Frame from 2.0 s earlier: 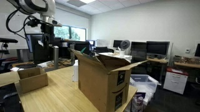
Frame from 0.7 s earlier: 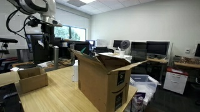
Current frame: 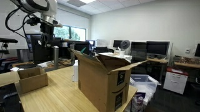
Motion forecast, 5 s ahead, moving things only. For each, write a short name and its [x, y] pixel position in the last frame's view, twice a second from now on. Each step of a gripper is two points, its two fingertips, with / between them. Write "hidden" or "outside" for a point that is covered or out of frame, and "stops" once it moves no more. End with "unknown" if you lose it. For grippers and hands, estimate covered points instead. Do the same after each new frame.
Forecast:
gripper: [48, 50]/[43, 49] [47, 51]/[41, 50] [46, 50]/[40, 49] [43, 50]/[37, 49] [44, 51]/[38, 50] [47, 54]/[43, 52] [46, 55]/[45, 54] [43, 55]/[44, 54] [50, 57]/[50, 54] [61, 60]/[59, 57] [68, 63]/[67, 60]

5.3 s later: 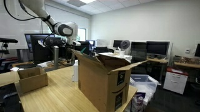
gripper: [68, 63]/[67, 60] [68, 63]/[67, 60] [67, 65]/[66, 62] [72, 66]/[71, 64] [73, 67]/[73, 66] [73, 66]/[73, 66] [73, 65]/[73, 65] [74, 65]/[73, 65] [74, 66]/[74, 66] [80, 69]/[80, 69] [79, 64]/[78, 64]

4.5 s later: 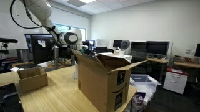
gripper: [81, 69]/[80, 69] [78, 64]/[78, 64] [73, 57]/[73, 57] [68, 60]/[68, 60] [70, 63]/[70, 63] [75, 64]/[75, 64] [77, 65]/[77, 65] [80, 64]/[80, 64] [80, 64]/[79, 63] [82, 57]/[80, 56] [85, 55]/[81, 53]

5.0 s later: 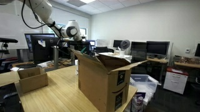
small white drawer cabinet: [83, 69] [83, 69] [83, 69] [81, 70] [80, 71] stops
small white drawer: [82, 63] [82, 63] [82, 63] [80, 65] [78, 65] stops
gripper: [85, 55]/[81, 53] [87, 58]/[84, 57] [87, 61]/[86, 60] [81, 62]/[81, 62] [75, 62]/[75, 62] [74, 62]/[74, 62] [73, 60]/[73, 60] [73, 58]/[71, 56] [72, 62]/[69, 59] [72, 66]/[69, 63] [73, 67]/[69, 64]

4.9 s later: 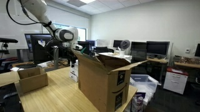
small white drawer cabinet: [78, 71] [78, 71] [78, 71] [78, 71] [78, 71] [78, 71] [77, 72] [75, 73] stops
small white drawer: [77, 65] [77, 65] [77, 65] [77, 65] [77, 65] [77, 65] [75, 66] [71, 68] [67, 68] stops
gripper: [72, 67]/[69, 64] [75, 68]/[71, 65] [75, 68]/[71, 65] [75, 68]/[72, 66] [74, 68]/[73, 67] [73, 68]/[72, 67] [69, 68]/[68, 68] [62, 69]/[62, 69] [56, 70]/[56, 69] [57, 71]/[57, 71] [57, 71]/[57, 71]

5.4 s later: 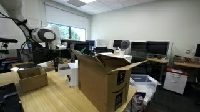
gripper: [57, 71]/[57, 71] [56, 71]/[56, 71] [55, 71]/[56, 69] [55, 70]/[56, 69] [56, 69]/[56, 66] [59, 65]/[59, 62] [62, 64]/[61, 61] [62, 65]/[61, 63] [62, 67]/[61, 64] [61, 66]/[59, 64] [66, 68]/[64, 65]

